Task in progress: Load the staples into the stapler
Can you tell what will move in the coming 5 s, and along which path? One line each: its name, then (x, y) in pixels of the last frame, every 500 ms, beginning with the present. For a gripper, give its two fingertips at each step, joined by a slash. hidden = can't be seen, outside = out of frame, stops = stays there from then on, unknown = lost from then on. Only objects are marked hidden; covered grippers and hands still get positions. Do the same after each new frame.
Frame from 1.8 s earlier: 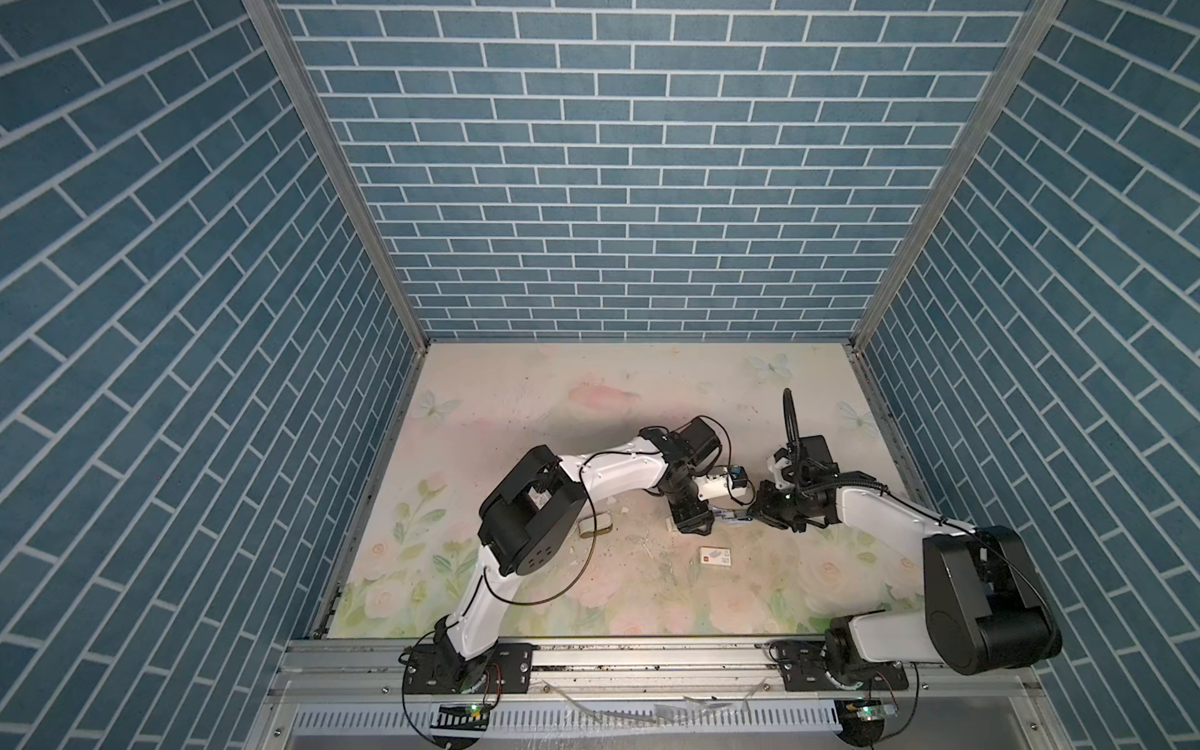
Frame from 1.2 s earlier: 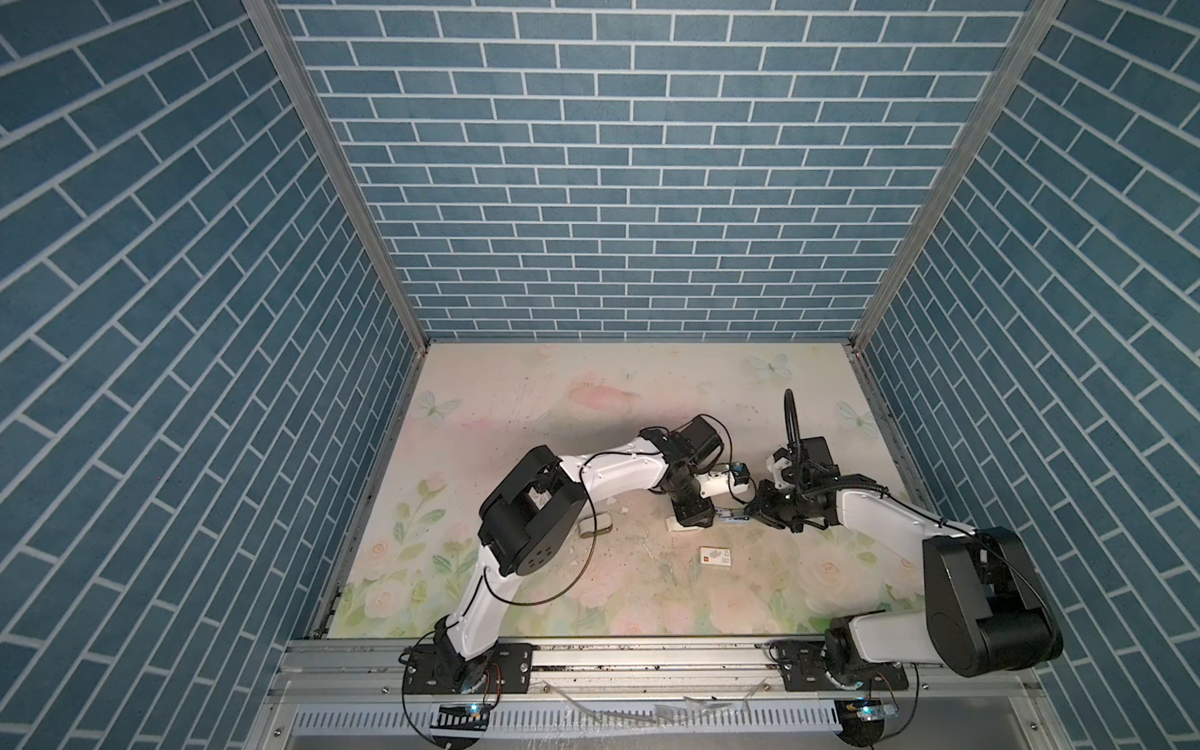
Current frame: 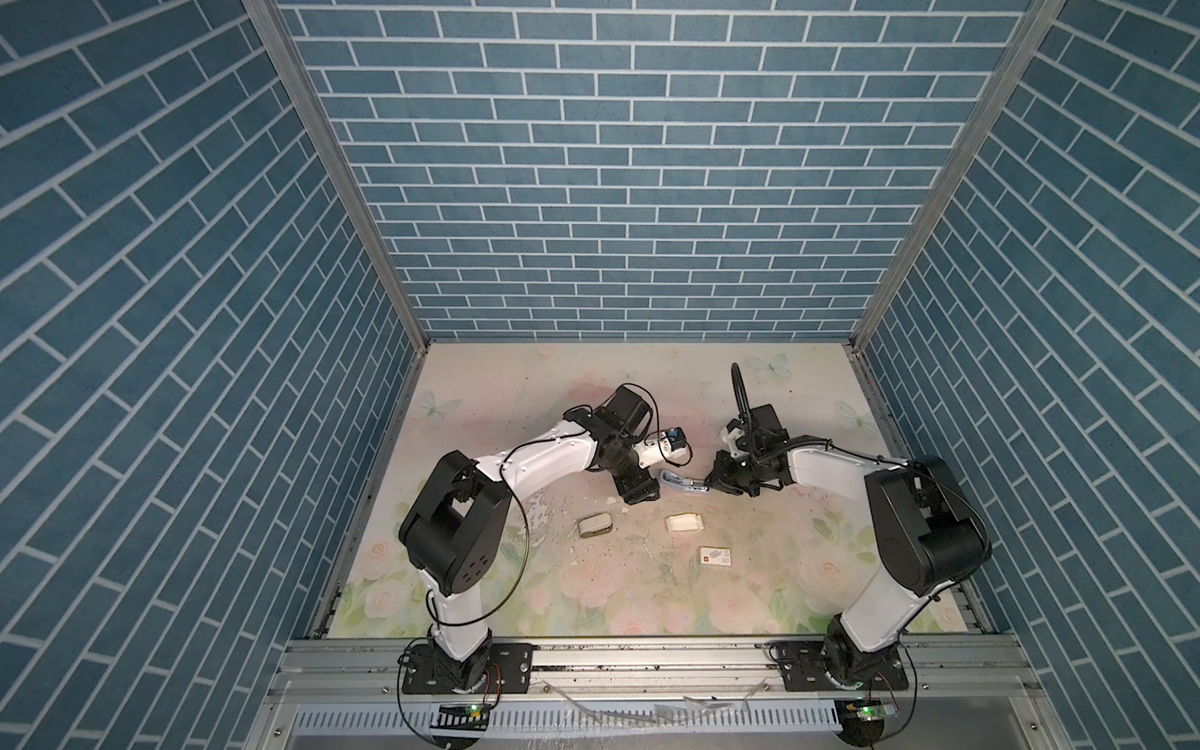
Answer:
small blue stapler: (686, 484) (675, 471) (671, 467) (671, 469) (665, 474) (659, 480) stops
robot's left gripper: (645, 469)/(657, 498) (642, 458)/(653, 486) (641, 440)/(652, 467) (646, 455)/(654, 477) (646, 463)/(652, 479) (640, 476)/(647, 491) (636, 477)/(645, 499) (624, 470)/(634, 496) (620, 477)/(627, 495) stops
robot's right gripper: (704, 483)/(706, 484) (690, 469)/(691, 470) (686, 467)/(688, 467) (684, 466)/(685, 466) (679, 468)/(681, 468) (673, 475)/(674, 476) stops

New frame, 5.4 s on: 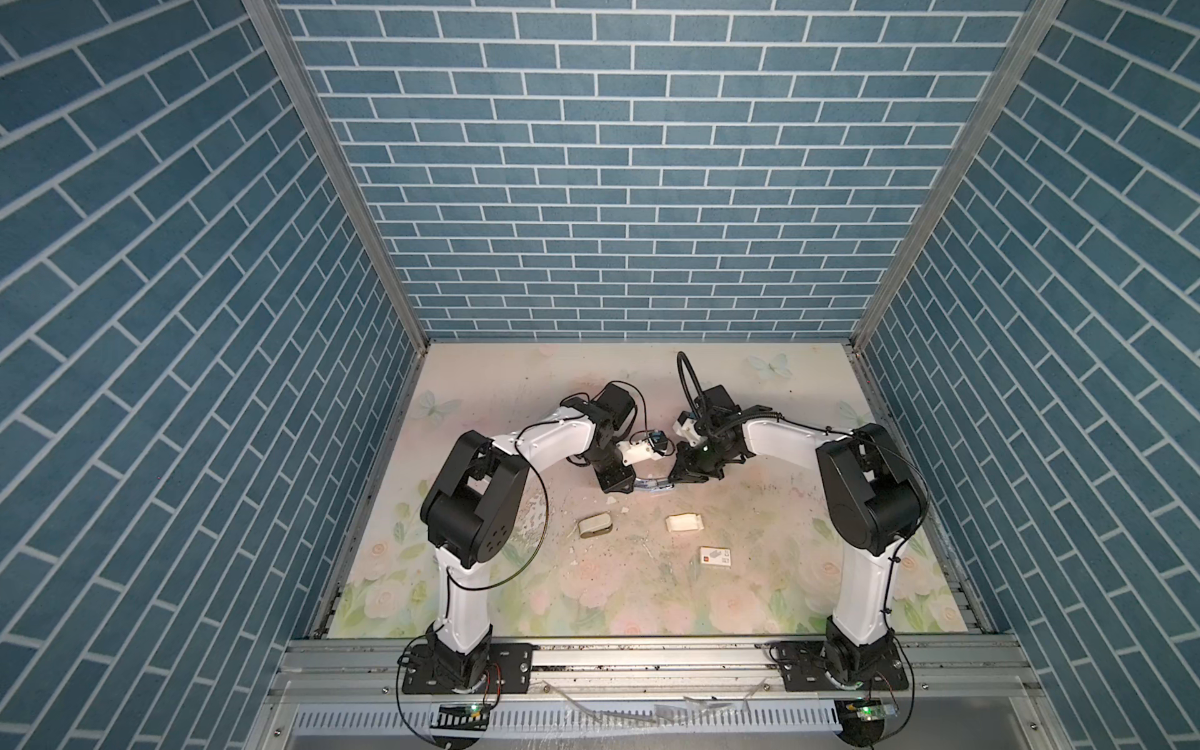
robot's left gripper: (626, 482)/(630, 492) (629, 481)/(633, 491) (644, 473)/(648, 482) (653, 478)/(656, 485) (653, 479)/(656, 485) (653, 478)/(656, 486) (653, 474)/(658, 484) (656, 473)/(661, 484) (658, 472)/(663, 484) (661, 470)/(666, 483) (667, 468)/(672, 481)

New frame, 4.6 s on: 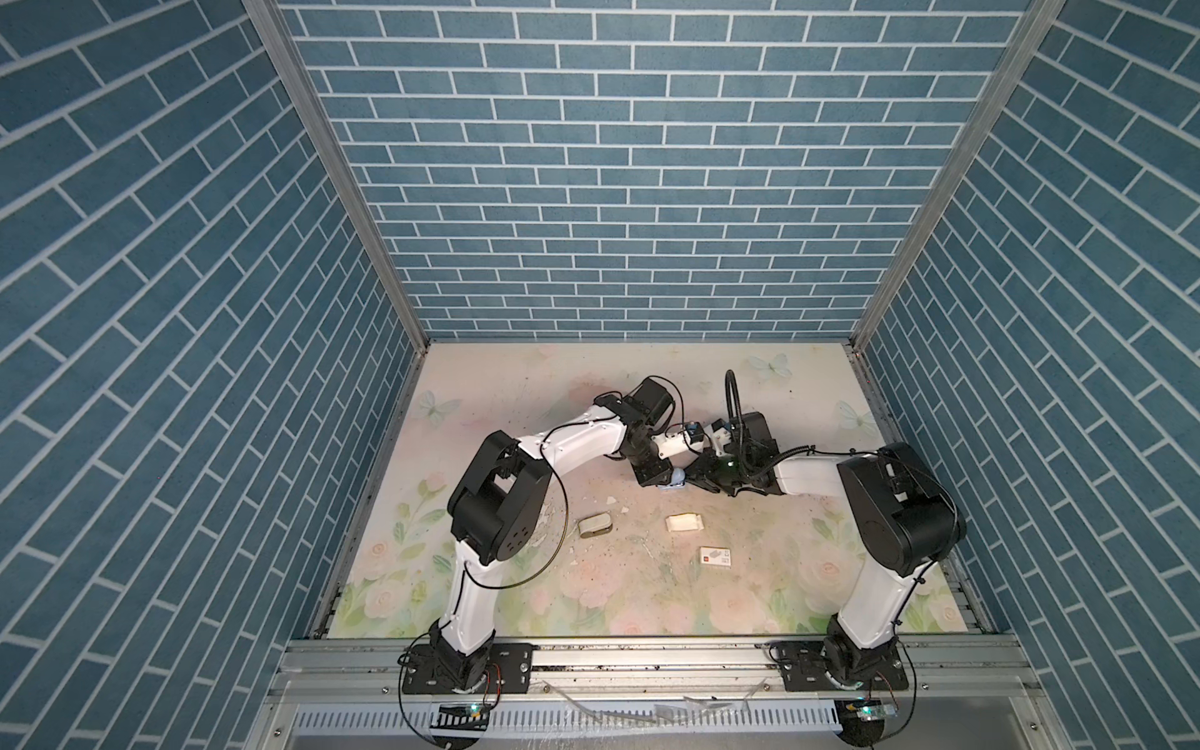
robot's right gripper: (680, 475)/(683, 477) (683, 474)/(687, 477) (684, 472)/(687, 474) (686, 473)/(690, 476) (687, 467)/(691, 470) (703, 463)/(706, 466) (716, 460)/(719, 462) (721, 466)/(724, 468) (722, 473)/(724, 474) (723, 478)/(725, 479) (740, 486)/(742, 488)

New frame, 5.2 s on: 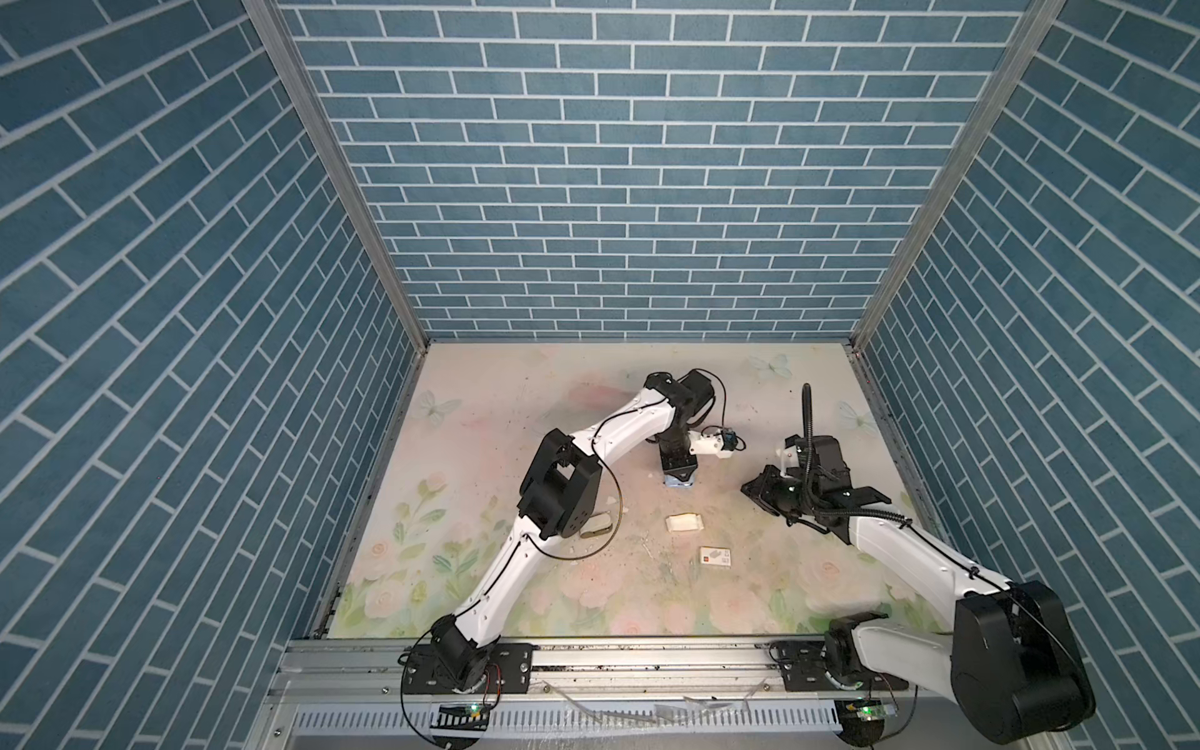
robot's left gripper: (683, 472)/(685, 481) (683, 474)/(684, 483) (682, 474)/(684, 483) (682, 474)/(684, 483) (683, 475)/(685, 484) (683, 477)/(685, 486) (680, 479)/(682, 488) (679, 478)/(681, 489) (679, 473)/(682, 490) (676, 468)/(681, 487) (665, 441)/(676, 476)

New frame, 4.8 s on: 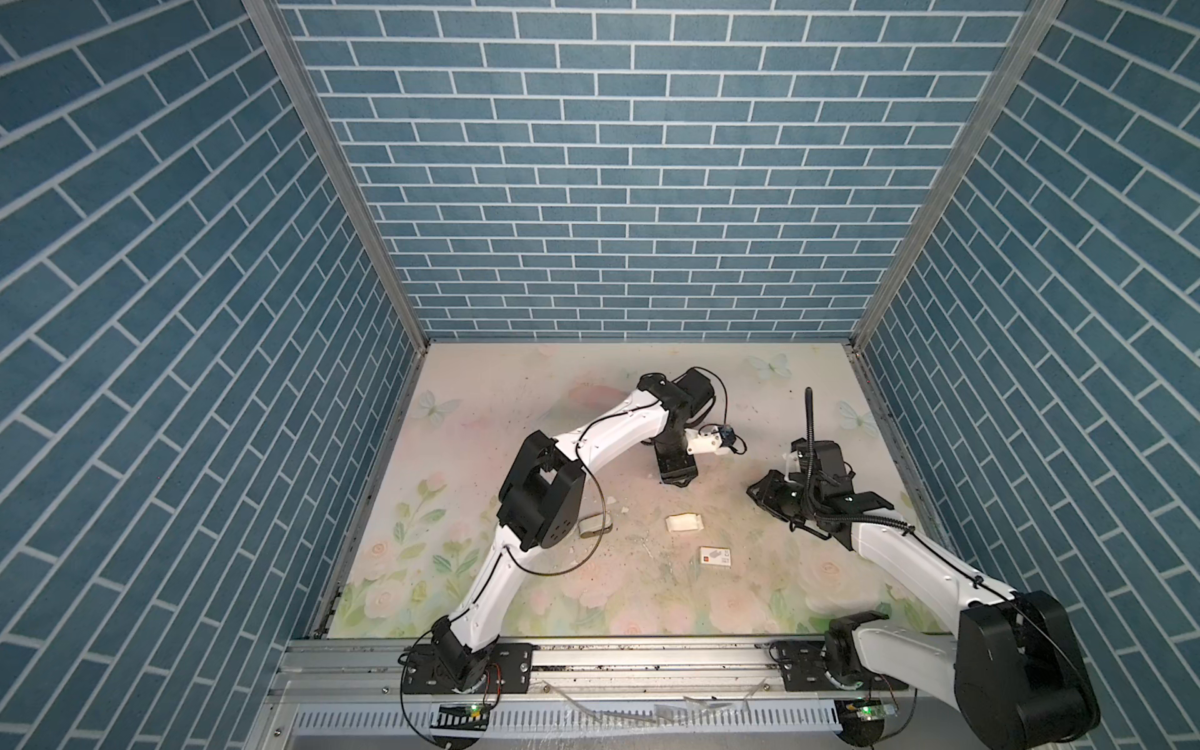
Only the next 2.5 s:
robot's left gripper: (676, 459)/(683, 485) (626, 417)/(647, 454) (533, 423)/(572, 446) (487, 449)/(531, 459) (486, 449)/(530, 458) (484, 427)/(529, 434)
robot's right gripper: (748, 490)/(755, 495) (758, 455)/(785, 463) (787, 444)/(829, 448) (808, 453)/(849, 460) (802, 446)/(841, 451) (800, 437)/(844, 443)

